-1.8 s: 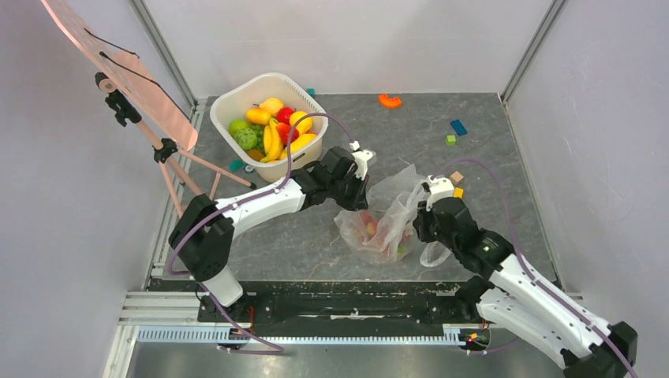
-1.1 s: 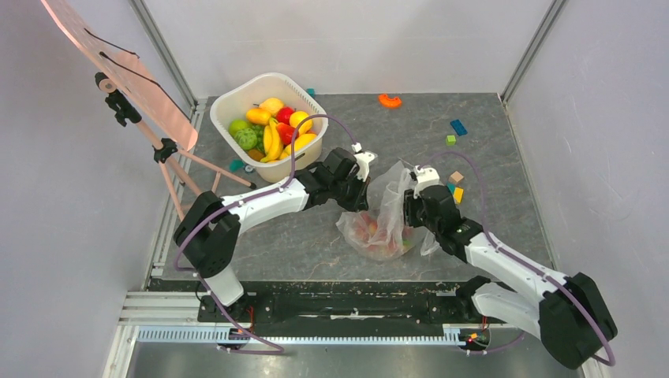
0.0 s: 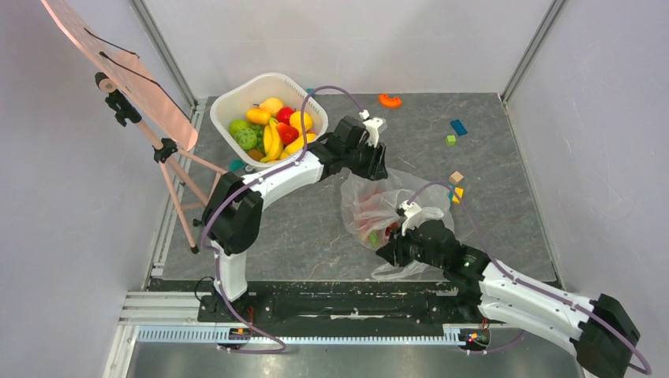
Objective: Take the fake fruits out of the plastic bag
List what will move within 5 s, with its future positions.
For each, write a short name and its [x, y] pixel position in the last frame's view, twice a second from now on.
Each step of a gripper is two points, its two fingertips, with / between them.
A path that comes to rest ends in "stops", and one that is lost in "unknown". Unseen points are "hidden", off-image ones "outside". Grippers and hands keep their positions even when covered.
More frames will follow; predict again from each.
clear plastic bag: [392, 215] [386, 209] [390, 212] [395, 215] [397, 216] [397, 216] [395, 218] [383, 219] [381, 229] [377, 230] [371, 229]
bunch of red fake fruit: [377, 222] [378, 219] [379, 221] [380, 224] [380, 224] [380, 225] [379, 226] [372, 229] [369, 237] [367, 235] [365, 233]
robot's left gripper: [375, 171]/[386, 176] [339, 149]/[366, 158] [337, 189]/[361, 203] [372, 176]/[393, 205] [416, 173]/[430, 203] [418, 185]/[424, 201] [412, 194]/[412, 194] [378, 211]/[378, 211] [377, 206]/[377, 206] [374, 194]/[374, 194] [366, 199]/[366, 199]
robot's right gripper: [377, 251]/[380, 249] [399, 217]/[418, 212] [413, 192]/[447, 192] [448, 157]/[482, 162] [477, 151]/[507, 162] [471, 156]/[500, 166] [460, 160]/[485, 165] [421, 198]/[431, 192] [410, 209]/[411, 208] [377, 208]/[378, 208] [372, 214]/[372, 214]

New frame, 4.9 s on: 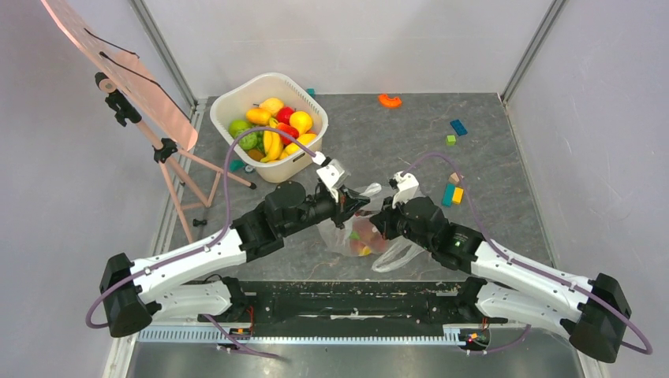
clear plastic bag: [371, 230] [366, 220] [356, 217] [353, 218] [350, 223] [351, 232] [351, 242] [351, 236] [345, 230] [338, 221] [334, 220]
bunch of red fake fruit: [366, 234] [358, 228] [349, 229] [350, 228] [354, 233] [346, 235] [338, 237] [337, 235] [329, 234] [324, 229] [327, 227]
robot's left gripper: [369, 198]/[369, 198] [353, 215]/[353, 215] [337, 227]/[337, 227] [337, 227]/[337, 227] [328, 223]/[328, 223] [320, 206]/[320, 206] [333, 185]/[333, 185] [323, 235]/[323, 235] [324, 245]/[324, 245] [325, 244]/[325, 244] [310, 225]/[324, 239]
robot's right gripper: [371, 218]/[371, 218] [388, 198]/[388, 198] [381, 213]/[382, 212] [352, 202]/[353, 201] [384, 219]/[387, 218] [395, 242]/[398, 241] [356, 288]/[360, 285] [356, 245]/[362, 243] [340, 227]/[350, 223] [330, 213]/[347, 207] [341, 210]/[351, 207]

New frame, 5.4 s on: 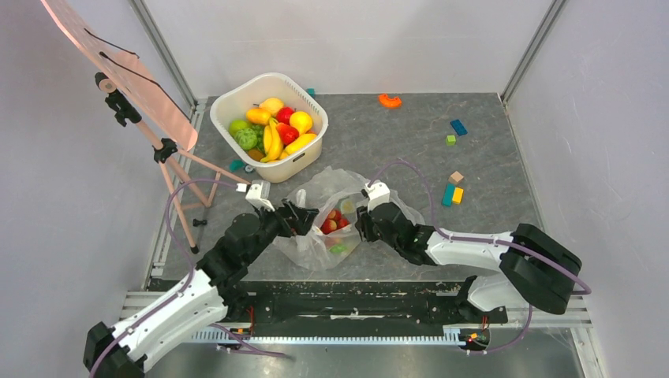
clear plastic bag: [330, 219] [326, 220] [330, 222] [342, 223] [351, 223] [353, 223] [354, 222] [364, 224] [368, 225] stops
bunch of red fake fruit: [329, 226] [328, 227] [327, 227] [339, 225] [349, 223] [352, 224] [354, 224] [372, 229] [394, 235] [416, 231] [430, 206]
robot's left gripper: [294, 208]/[316, 208] [275, 182]/[297, 173] [313, 189]/[326, 183] [347, 185]/[347, 185] [355, 190]/[355, 190] [358, 191]/[358, 191] [358, 192]/[358, 192] [357, 191]/[357, 191] [352, 191]/[352, 191] stops
robot's right gripper: [356, 223]/[365, 219] [358, 236]/[366, 232] [356, 231]/[365, 226] [352, 220]/[368, 213] [352, 212]/[369, 209] [347, 206]/[362, 204] [349, 201]/[352, 201] [368, 206]/[369, 205] [392, 214]/[393, 214] [417, 204]/[418, 204] [449, 178]/[450, 178]

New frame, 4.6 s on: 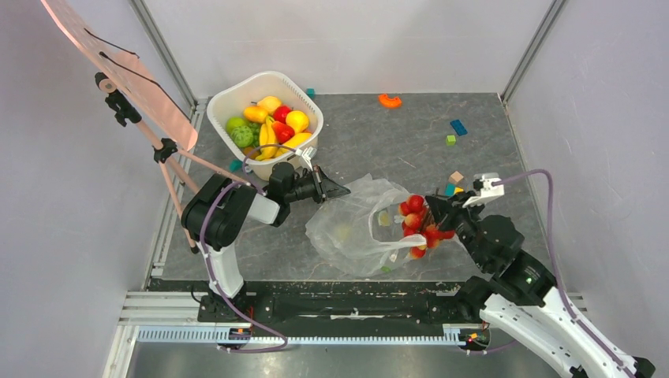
clear plastic bag: [367, 227] [371, 229] [370, 236] [362, 239] [358, 241] [358, 241] [358, 241] [362, 228] [371, 217] [375, 193] [374, 152]
bunch of red fake fruit: [422, 224] [433, 199] [402, 168] [328, 126] [283, 116] [271, 122] [262, 141] stops
robot's left gripper: [349, 190]/[349, 190] [347, 192]/[347, 192] [337, 206]/[337, 206] [326, 208]/[326, 208] [322, 213]/[322, 213] [322, 217]/[322, 217] [323, 218]/[323, 218] [331, 192]/[331, 192] [361, 172]/[361, 172] [383, 142]/[383, 142] [362, 135]/[382, 141]
robot's right gripper: [429, 195]/[430, 194] [455, 168]/[455, 168] [406, 136]/[407, 135] [322, 95]/[323, 95] [276, 91]/[277, 91] [269, 91]/[270, 91] [268, 107]/[290, 94] [361, 93]/[396, 82] [428, 143]/[464, 139] [443, 154]/[479, 154] [440, 172]/[475, 173]

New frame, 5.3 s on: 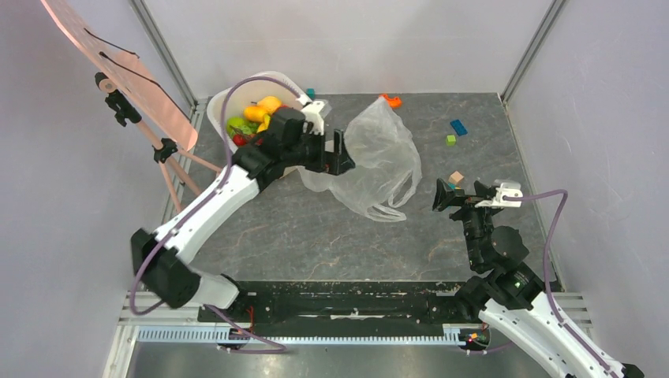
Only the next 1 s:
clear plastic bag: [368, 159] [358, 154] [355, 152]
robot's left gripper: [329, 159]/[354, 164] [276, 195]/[304, 199] [259, 202]/[289, 204]
robot's right gripper: [438, 178]/[473, 180] [438, 191]/[471, 193] [434, 202]/[467, 205]

